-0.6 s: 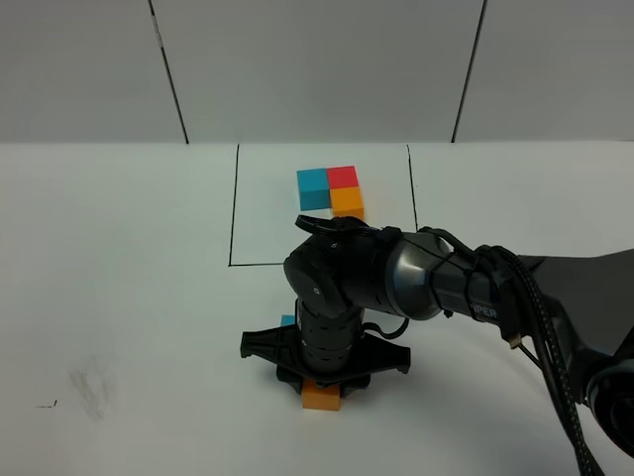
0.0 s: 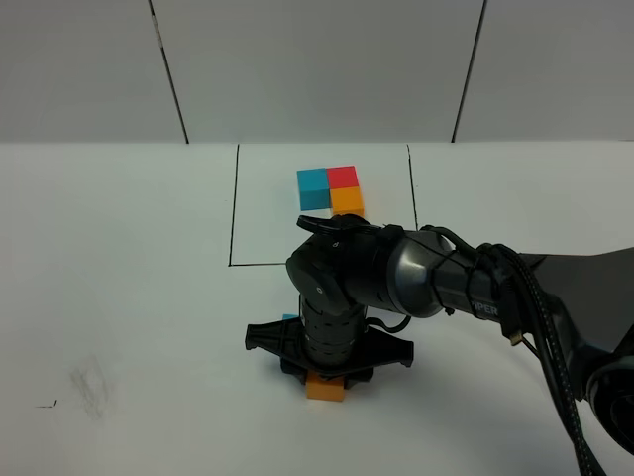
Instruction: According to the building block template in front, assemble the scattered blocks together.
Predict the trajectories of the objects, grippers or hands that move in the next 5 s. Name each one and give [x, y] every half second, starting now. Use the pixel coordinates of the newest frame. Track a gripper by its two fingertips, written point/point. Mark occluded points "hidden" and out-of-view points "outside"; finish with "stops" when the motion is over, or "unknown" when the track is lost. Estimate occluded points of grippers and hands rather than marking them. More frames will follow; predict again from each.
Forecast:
orange cube: [326, 376] [332, 372] [339, 369] stops
black robot gripper: [304, 383]/[347, 387] [311, 380]/[353, 383] [318, 377]/[360, 379] [319, 378]/[361, 377] [319, 379]/[362, 376] [318, 377]/[360, 376] [317, 376]/[360, 376] [318, 377]/[360, 376] [317, 378]/[360, 376] [302, 382]/[368, 378] [290, 379]/[372, 373]

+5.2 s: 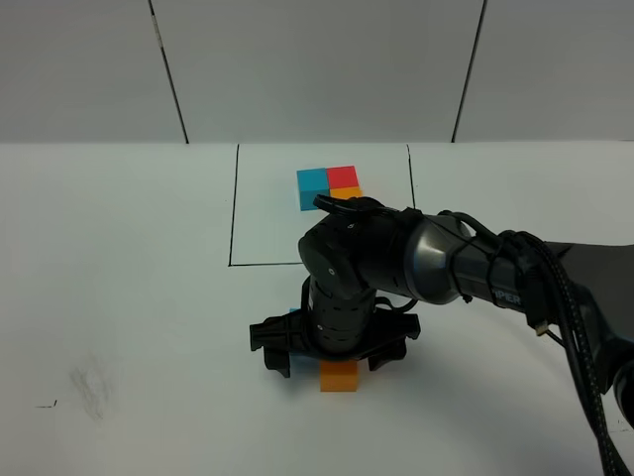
black robot gripper: [287, 377]/[372, 370] [310, 334]/[398, 320] [370, 295]/[471, 273] [540, 180]/[627, 143] outside outside outside outside outside outside outside

